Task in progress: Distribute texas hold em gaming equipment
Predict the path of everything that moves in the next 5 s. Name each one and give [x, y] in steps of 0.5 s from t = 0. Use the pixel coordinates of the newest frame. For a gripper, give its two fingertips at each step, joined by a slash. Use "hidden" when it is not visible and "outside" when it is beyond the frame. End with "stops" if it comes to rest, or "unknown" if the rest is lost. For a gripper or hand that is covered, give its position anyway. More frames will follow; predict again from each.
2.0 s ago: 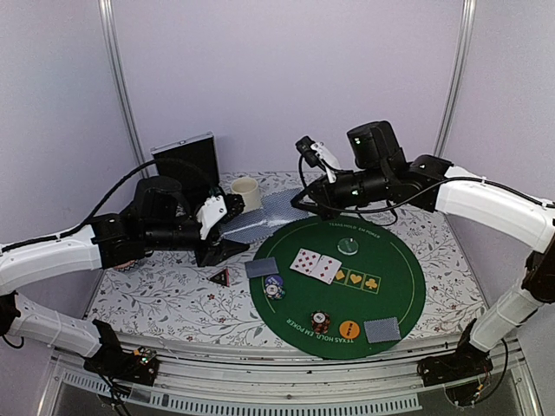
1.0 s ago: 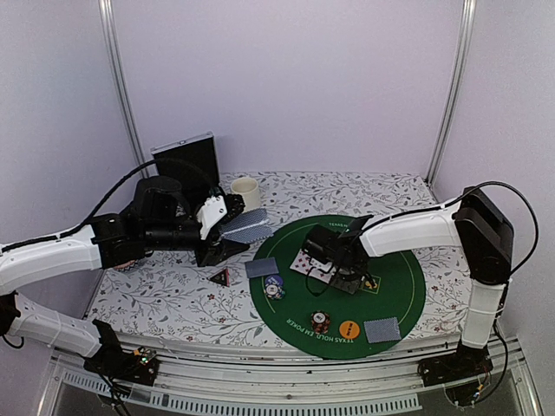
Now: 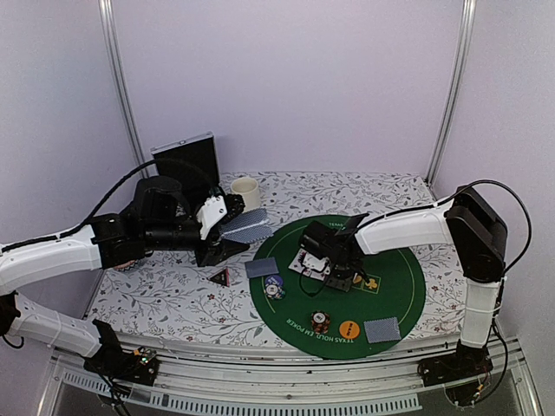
deck of blue-backed cards: [245, 227] [245, 227] [247, 229] [248, 231] [260, 228] [325, 211] [340, 226] [341, 230] [342, 233] stops
robot's left gripper: [241, 227]/[248, 247] [241, 227]/[248, 247] [243, 229]/[249, 249] [244, 230]/[250, 250] [241, 220]/[253, 257] [218, 242]/[243, 255] [207, 257]/[231, 271] [215, 271]/[235, 289] [218, 275]/[233, 292] [217, 274]/[233, 289] [218, 274]/[233, 287]
robot's right gripper: [339, 282]/[342, 272] [331, 289]/[343, 260] [286, 208]/[297, 197] [255, 223]/[258, 219] [260, 228]/[260, 227] [336, 206]/[337, 206] [350, 221]/[351, 220] [352, 228]/[353, 227] stops

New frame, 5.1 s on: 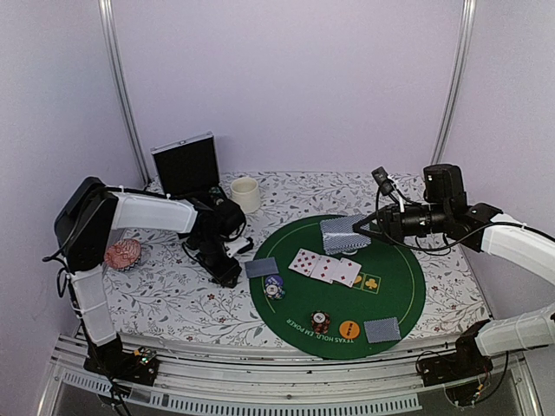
deck of blue-backed cards: [345, 234] [350, 230] [359, 224] [374, 218] [390, 213] [389, 213] [384, 214] [378, 216] [340, 232] [307, 245] [304, 243]
black and red triangular marker: [220, 277] hidden hidden hidden hidden hidden hidden [334, 303] stops
robot's left gripper: [219, 275]/[232, 286] [211, 271]/[224, 283] [272, 255]/[283, 274] [344, 278]/[350, 300] [342, 292]/[348, 312] [334, 297]/[341, 316] [334, 291]/[343, 321] [326, 231]/[334, 278] [306, 221]/[313, 266] [300, 232]/[305, 260] [300, 237]/[304, 259]
robot's right gripper: [355, 228]/[356, 226] [357, 227]/[358, 225] [367, 219]/[369, 219] [396, 203]/[398, 203] [403, 209]/[405, 210] [404, 209]/[406, 210] [404, 209]/[406, 209] [395, 208]/[397, 208] [325, 237]/[327, 237] [309, 233]/[311, 232] [306, 235]/[310, 234]

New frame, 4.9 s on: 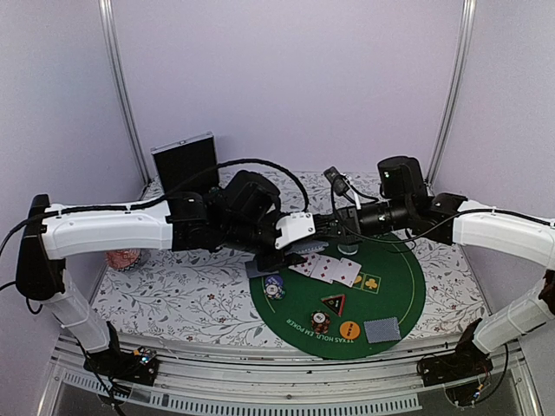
deck of blue-backed cards: [304, 243] [303, 242] [301, 241] [293, 239] [279, 237] [269, 237] [265, 237] [265, 237] [264, 237] [263, 235] [262, 230]
blue-backed playing card: hidden hidden [313, 235] [338, 213] [366, 217] [372, 265] [374, 282] [371, 280] stops
robot's left gripper: [300, 237]/[304, 260] [298, 239]/[302, 260] [294, 240]/[298, 259] [289, 238]/[293, 257] [268, 236]/[274, 253] [258, 238]/[264, 256] [257, 241]/[263, 259] [257, 241]/[263, 259] [257, 241]/[263, 259] [256, 233]/[263, 252] [257, 230]/[264, 249]
robot's right gripper: [308, 235]/[311, 234] [310, 236]/[316, 234] [320, 233]/[322, 232] [335, 221]/[336, 221] [383, 199]/[384, 199] [381, 262]/[382, 262] [377, 279]/[378, 278] [372, 274]/[373, 274] [370, 280]/[374, 264] [357, 180]/[380, 156] [286, 226]/[297, 220]

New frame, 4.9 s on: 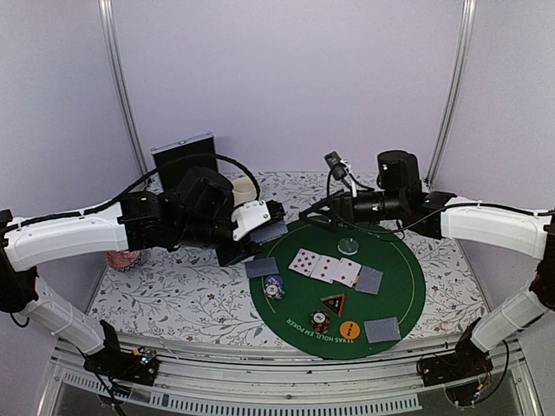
deck of blue-backed cards: [263, 230] [259, 231] [259, 231] [258, 232] [258, 232] [258, 232] [256, 234] [252, 239] [250, 241] [250, 241] [246, 246]
blue-backed playing card: hidden hidden hidden [264, 226] [270, 221] [283, 215] [322, 215] [383, 268] [399, 288] [393, 286] [394, 284]
robot's left gripper: [257, 231]/[263, 249] [258, 231]/[264, 250] [258, 232]/[264, 250] [257, 232]/[263, 250] [257, 232]/[263, 250] [257, 232]/[263, 250] [254, 232]/[260, 249] [250, 238]/[256, 255] [248, 240]/[254, 257] [247, 240]/[254, 257] [244, 246]/[252, 262]
robot's right gripper: [300, 216]/[312, 208] [276, 220]/[284, 216] [265, 222]/[275, 220] [274, 222]/[281, 220] [285, 218]/[286, 218] [301, 208]/[302, 208] [338, 200]/[339, 199] [401, 273]/[402, 272] [400, 278]/[400, 277] [395, 271]/[395, 270] [395, 270]/[395, 259]

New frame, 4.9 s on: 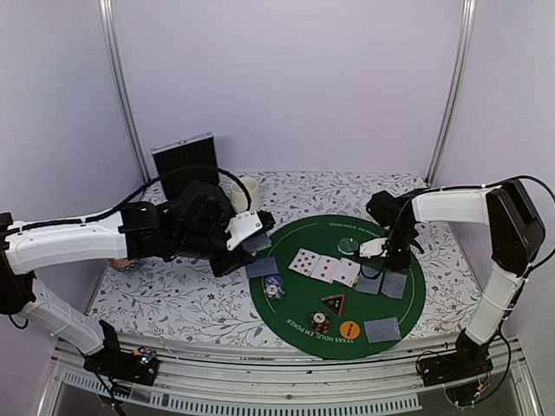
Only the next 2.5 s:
deck of blue-backed cards: [248, 243] [229, 268] [218, 284] stops
robot's left gripper: [246, 243]/[254, 260] [213, 275]/[226, 283] [204, 278]/[234, 291] [159, 201]/[194, 200] [109, 230]/[139, 222] [113, 219]/[142, 214]
robot's right gripper: [395, 270]/[395, 261] [380, 235]/[389, 202] [408, 193]/[436, 186] [437, 220]/[465, 228] [427, 218]/[455, 220] [422, 214]/[449, 212]

